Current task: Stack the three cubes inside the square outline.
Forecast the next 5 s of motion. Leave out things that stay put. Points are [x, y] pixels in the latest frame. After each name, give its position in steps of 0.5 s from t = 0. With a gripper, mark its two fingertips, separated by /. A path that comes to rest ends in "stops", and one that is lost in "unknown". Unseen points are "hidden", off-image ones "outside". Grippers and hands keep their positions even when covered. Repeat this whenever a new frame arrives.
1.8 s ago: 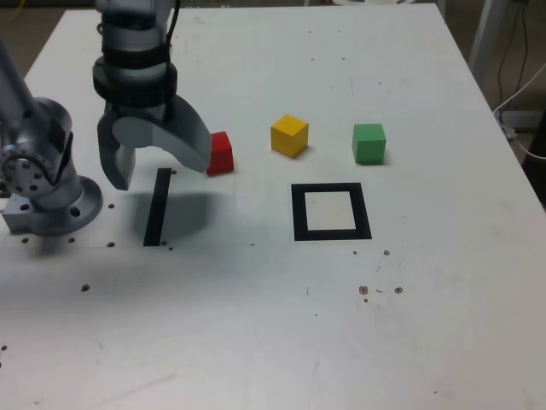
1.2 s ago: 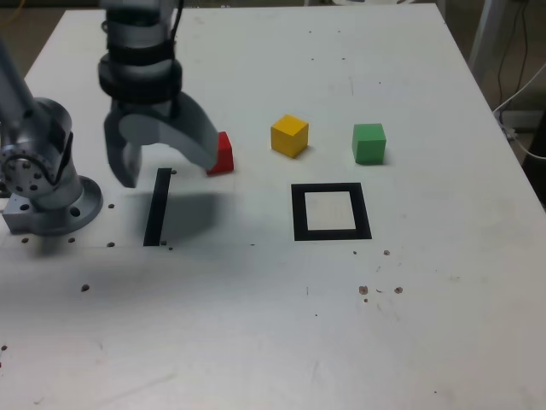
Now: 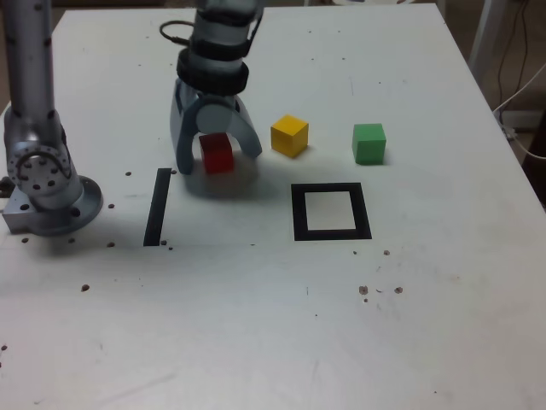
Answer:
red cube: [217, 153] [218, 154] [232, 154] [271, 163] [308, 186] [319, 198] [327, 201] stops
gripper: [236, 172]/[191, 168] [221, 169]/[204, 169] [221, 169]/[204, 168] [277, 177]/[257, 175] [316, 209]/[297, 205] [325, 215]/[306, 211] [374, 227]/[304, 212] [338, 167]/[266, 156] [311, 127]/[244, 122] [320, 126]/[255, 114] [326, 141]/[267, 117]

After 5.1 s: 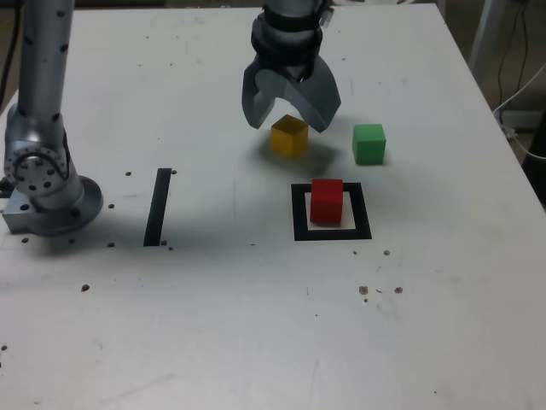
yellow cube: [289, 136] [289, 136] [288, 136] [285, 136] [292, 137] [305, 138] [315, 158] [323, 174] [330, 179] stops
gripper: [325, 145]/[267, 120] [301, 153]/[273, 141] [290, 149]/[275, 143] [291, 148]/[276, 142] [296, 137]/[279, 131] [314, 148]/[295, 143] [321, 176]/[301, 171] [331, 192]/[309, 187] [383, 202]/[308, 184] [374, 161]/[301, 147] [404, 153]/[332, 145]

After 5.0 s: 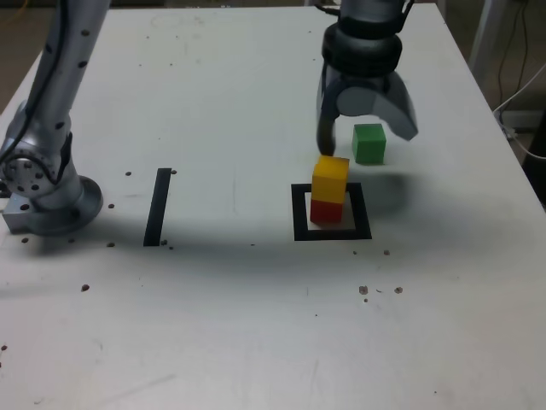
green cube: [369, 143] [369, 143] [366, 143] [363, 143] [356, 120] [327, 107] [325, 129] [329, 146] [333, 154] stops
gripper: [404, 153]/[332, 145] [410, 158]/[348, 151] [362, 154]/[348, 152] [363, 156]/[348, 154] [358, 135]/[343, 133] [330, 122]/[313, 119] [327, 147]/[309, 144] [332, 163]/[314, 159] [392, 182]/[313, 165] [376, 139]/[296, 126] [295, 124]/[217, 112]

